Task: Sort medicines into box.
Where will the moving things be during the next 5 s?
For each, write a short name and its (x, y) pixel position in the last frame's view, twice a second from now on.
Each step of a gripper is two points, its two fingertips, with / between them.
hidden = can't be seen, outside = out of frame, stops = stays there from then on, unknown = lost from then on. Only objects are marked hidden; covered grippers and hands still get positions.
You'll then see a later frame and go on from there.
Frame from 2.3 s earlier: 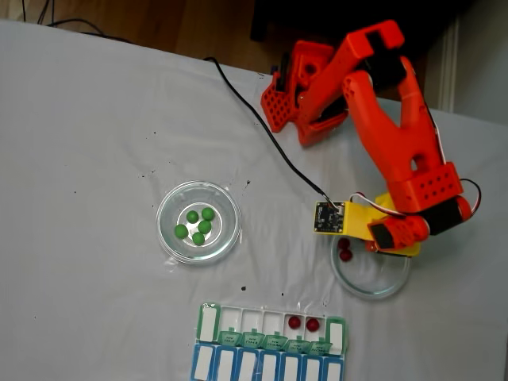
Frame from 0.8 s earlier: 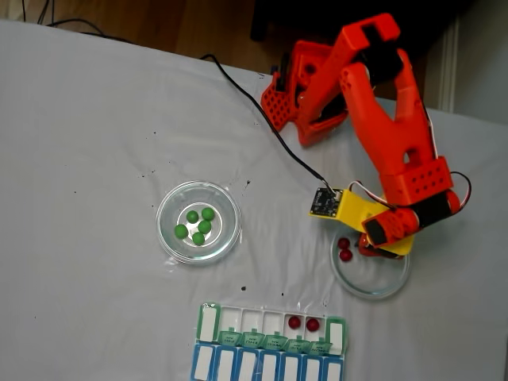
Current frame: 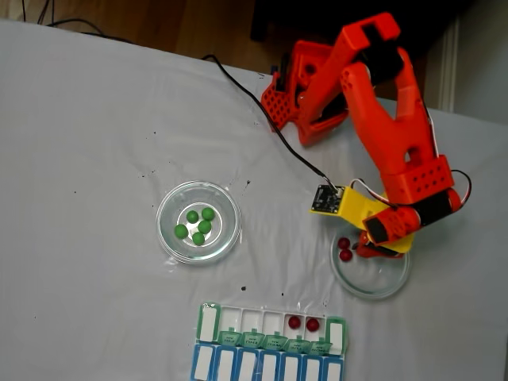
red pill: (344, 243) (345, 240) (346, 238) hidden hidden hidden hidden (354, 234) stops
red pill: (345, 256) (345, 252) (345, 249) hidden hidden hidden hidden (344, 240) hidden hidden hidden
robot gripper: (353, 247)/(359, 233) (352, 244)/(358, 231) (353, 243)/(359, 230) (357, 245)/(361, 231) (361, 248)/(363, 231) (364, 250)/(365, 232) (366, 252)/(366, 235) (367, 255)/(367, 237) (364, 257)/(366, 240) (357, 261)/(361, 244) (351, 265)/(356, 248)

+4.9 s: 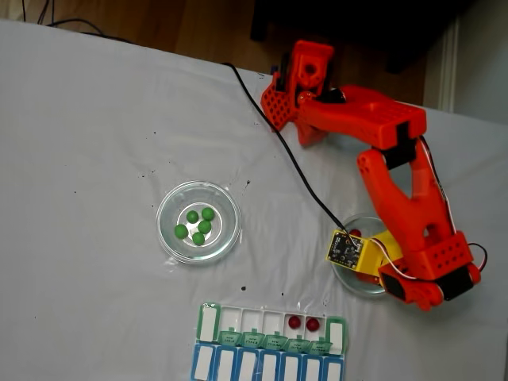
red pill: hidden hidden hidden (371, 239) (367, 237) (367, 237) (367, 237) (366, 236) (361, 235) stops
red pill: hidden hidden hidden (344, 241) (344, 241) (344, 241) (344, 241) (343, 242) (342, 246) (341, 251) (341, 252)
robot gripper: (351, 265)/(356, 248) (350, 266)/(356, 250) (351, 269)/(356, 253) (357, 267)/(360, 248) (360, 256)/(361, 235) (365, 256)/(364, 234) (370, 256)/(368, 234) (372, 259)/(372, 239) (367, 254)/(369, 237) (356, 251)/(359, 234) (355, 248)/(358, 232)

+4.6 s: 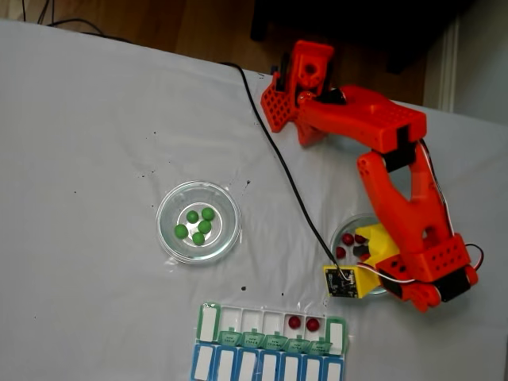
red pill: (360, 237) (360, 236) (362, 236) (362, 236) (363, 235) hidden hidden hidden hidden (375, 271) (375, 271)
robot gripper: (354, 251)/(357, 234) (356, 247)/(359, 231) (356, 247)/(360, 231) (356, 247)/(360, 231) (355, 246)/(360, 230) (351, 241)/(356, 230) (350, 239)/(354, 230) (350, 255)/(356, 237) (364, 271)/(366, 255) (379, 270)/(381, 255) (365, 277)/(369, 262)

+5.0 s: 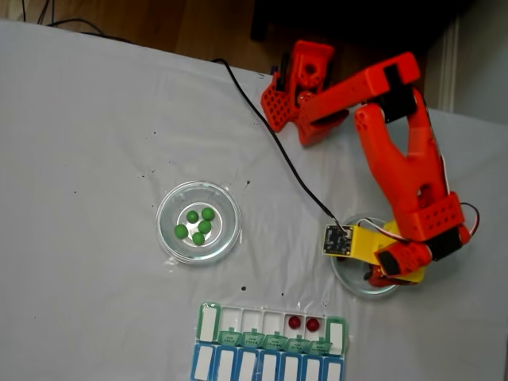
robot gripper: (365, 277)/(369, 262) (362, 273)/(366, 257) (361, 269)/(366, 254) (365, 268)/(369, 253) (368, 269)/(372, 256) (369, 268)/(373, 255) (369, 266)/(373, 254) (361, 265)/(365, 253) (338, 274)/(342, 262) (306, 289)/(311, 277) (275, 304)/(281, 293)

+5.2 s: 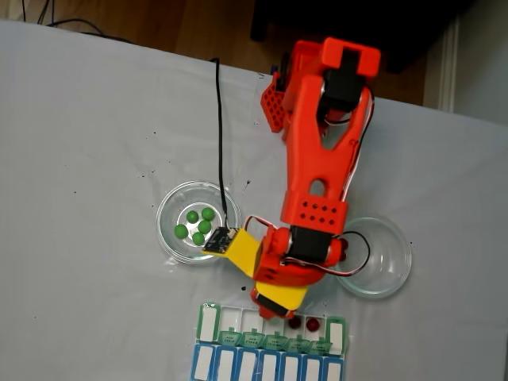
robot gripper: (263, 310)/(268, 299) (264, 316)/(270, 305) (266, 322)/(271, 311) (268, 331)/(272, 319) (270, 343)/(275, 327) (285, 314)/(286, 298) (310, 304)/(307, 289) (334, 294)/(327, 279) (354, 292)/(345, 277) (365, 292)/(355, 278) (365, 263)/(354, 250)

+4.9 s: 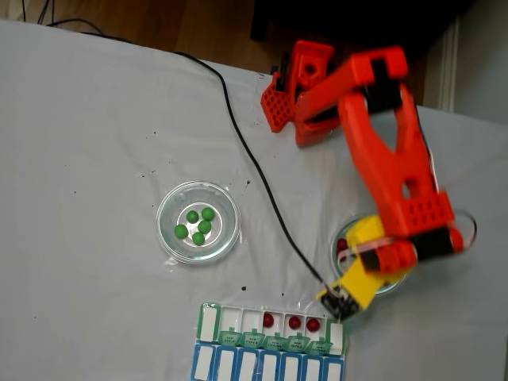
robot gripper: (366, 264)/(355, 252) (363, 257)/(351, 245) (356, 256)/(344, 245) (353, 257)/(341, 247) (352, 259)/(340, 249) (353, 266)/(340, 257) (354, 267)/(342, 258) (356, 268)/(343, 259) (365, 276)/(351, 267) (364, 272)/(350, 263) (361, 263)/(348, 254)

